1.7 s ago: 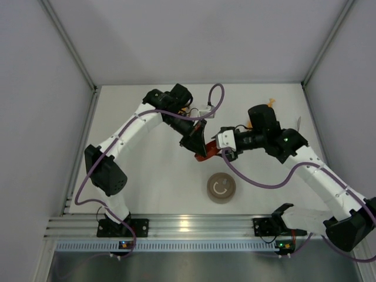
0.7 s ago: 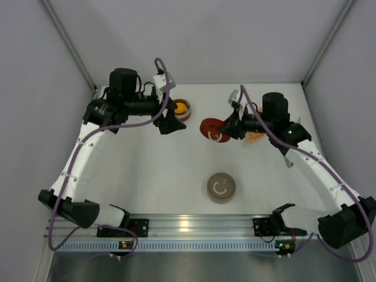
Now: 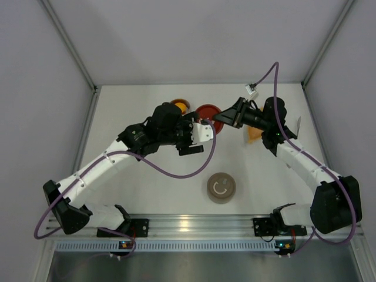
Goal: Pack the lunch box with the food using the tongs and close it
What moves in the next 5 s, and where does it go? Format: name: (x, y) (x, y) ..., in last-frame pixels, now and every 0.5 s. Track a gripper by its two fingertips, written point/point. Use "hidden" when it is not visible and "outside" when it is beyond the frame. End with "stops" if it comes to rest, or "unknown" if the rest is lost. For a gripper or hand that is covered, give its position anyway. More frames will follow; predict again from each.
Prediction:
red round lid: (209, 119) (207, 118) (205, 119) (201, 120) (201, 122) (201, 124) (201, 118) (184, 115) (179, 110) (178, 109) (177, 114)
robot's left gripper: (195, 125)/(198, 146) (197, 122)/(200, 136) (200, 121)/(202, 132) (203, 124)/(204, 131) (201, 128)/(202, 133) (200, 129)/(200, 130) (199, 120)/(200, 121) (181, 107)/(181, 108) (178, 105)/(179, 105) (176, 103)/(177, 103) (178, 110)/(178, 110)
robot's right gripper: (213, 116)/(214, 117) (213, 115)/(213, 116) (210, 117)/(210, 117) (206, 119)/(207, 120) (205, 122)/(206, 123) (205, 124)/(206, 125) (215, 110)/(221, 112) (264, 103)/(273, 108) (261, 116)/(270, 120) (260, 119)/(269, 122) (259, 121)/(267, 124)

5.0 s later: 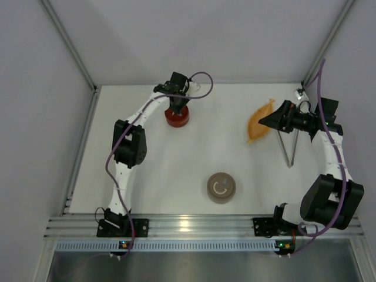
red round lid: (177, 115) (170, 164) (169, 160) (167, 166) (172, 168) (171, 169) (172, 170) (174, 172) (178, 174) (182, 176) (188, 192)
round red lunch box container: (177, 116) (172, 168) (172, 173) (172, 173) (172, 173) (172, 173) (173, 173) (175, 175) (178, 175) (183, 178) (189, 193)
robot's left gripper: (177, 112)/(178, 112) (171, 159)/(171, 160) (169, 156)/(170, 156) (167, 166)/(168, 166) (172, 164)/(173, 165) (169, 166)/(170, 166) (167, 166)/(168, 166) (175, 169)/(176, 170) (179, 170)/(179, 171) (186, 172)/(185, 173) (192, 191)/(191, 192)
robot's right gripper: (259, 121)/(267, 124) (258, 127)/(265, 130) (257, 130)/(265, 132) (257, 131)/(265, 133) (257, 132)/(265, 134) (257, 132)/(265, 134) (257, 133)/(265, 136) (257, 134)/(265, 136) (256, 135)/(264, 137) (257, 138)/(265, 138) (257, 140)/(265, 140)

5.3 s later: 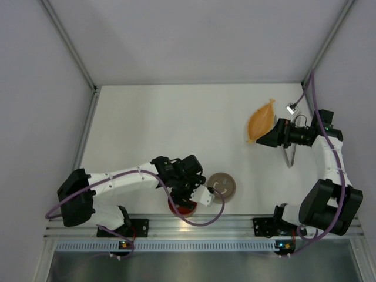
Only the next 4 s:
red round lid: (183, 202) (176, 200) (176, 202) (176, 202) (175, 202) (177, 195) (178, 189) stops
round red lunch box container: (183, 203) (176, 203) (176, 203) (176, 204) (176, 204) (178, 197) (179, 192) stops
robot's left gripper: (190, 187)/(182, 204) (190, 165)/(186, 187) (172, 186)/(167, 204) (176, 186)/(173, 204) (178, 176)/(178, 193) (181, 171)/(182, 187) (181, 162)/(183, 181) (156, 121)/(168, 136) (121, 142)/(136, 140)
robot's right gripper: (257, 140)/(265, 140) (258, 137)/(267, 136) (259, 139)/(268, 137) (259, 139)/(268, 137) (259, 139)/(268, 138) (259, 140)/(268, 138) (259, 140)/(269, 138) (261, 137)/(272, 135) (266, 144)/(282, 142)

